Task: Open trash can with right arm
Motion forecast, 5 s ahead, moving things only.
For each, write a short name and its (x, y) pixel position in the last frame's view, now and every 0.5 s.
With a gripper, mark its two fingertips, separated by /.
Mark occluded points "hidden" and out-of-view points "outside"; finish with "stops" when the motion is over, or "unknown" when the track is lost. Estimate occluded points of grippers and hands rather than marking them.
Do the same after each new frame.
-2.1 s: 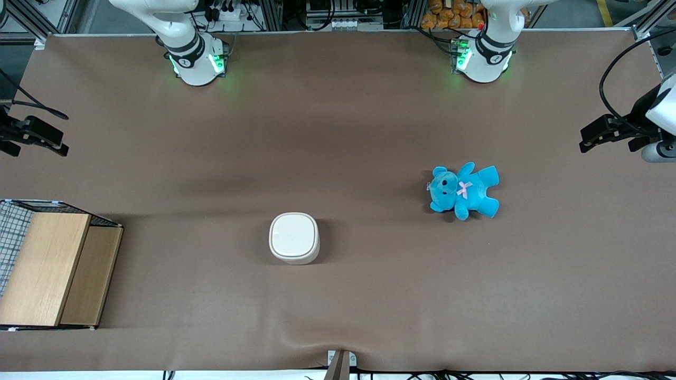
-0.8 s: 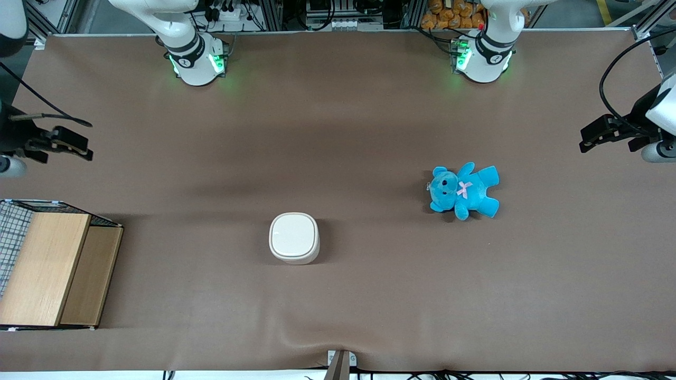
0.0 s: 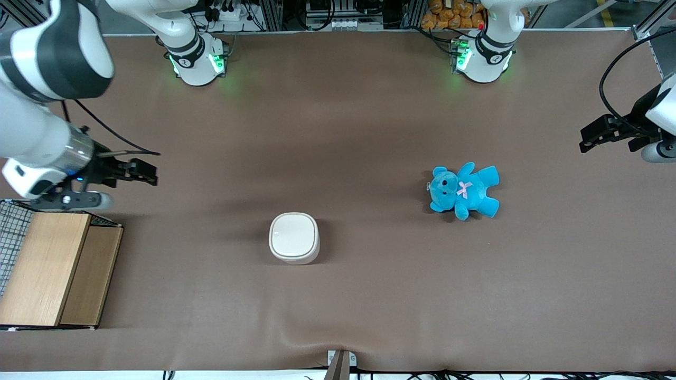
left gripper: (156, 185)/(157, 178) (190, 203)/(192, 197) (224, 221)/(226, 216) (247, 225)/(249, 219) (270, 228)/(272, 222) (282, 231)/(285, 225) (285, 233)/(287, 228) (288, 233)/(290, 228) stops

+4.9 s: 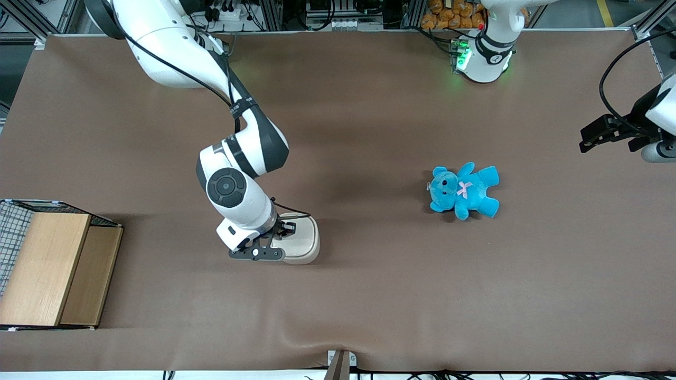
left gripper: (292, 233)/(294, 228) (292, 233)/(294, 227) (301, 228)/(302, 222) (315, 221)/(316, 215) (315, 214)/(317, 209) (274, 200)/(276, 193) (223, 200)/(226, 193) (178, 179)/(180, 172) (141, 150)/(143, 142) (109, 127)/(111, 119) (104, 128)/(107, 120)

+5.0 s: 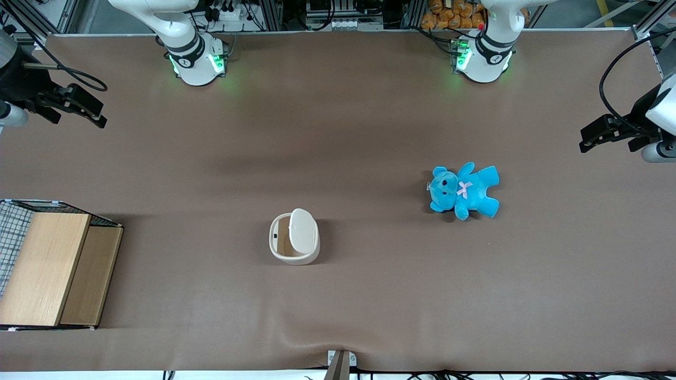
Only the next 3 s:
left gripper: (103, 128)/(107, 120) (95, 139)/(99, 131) (89, 142)/(92, 135) (89, 142)/(92, 135) (86, 142)/(89, 134) (82, 149)/(86, 142) (82, 151)/(85, 144)

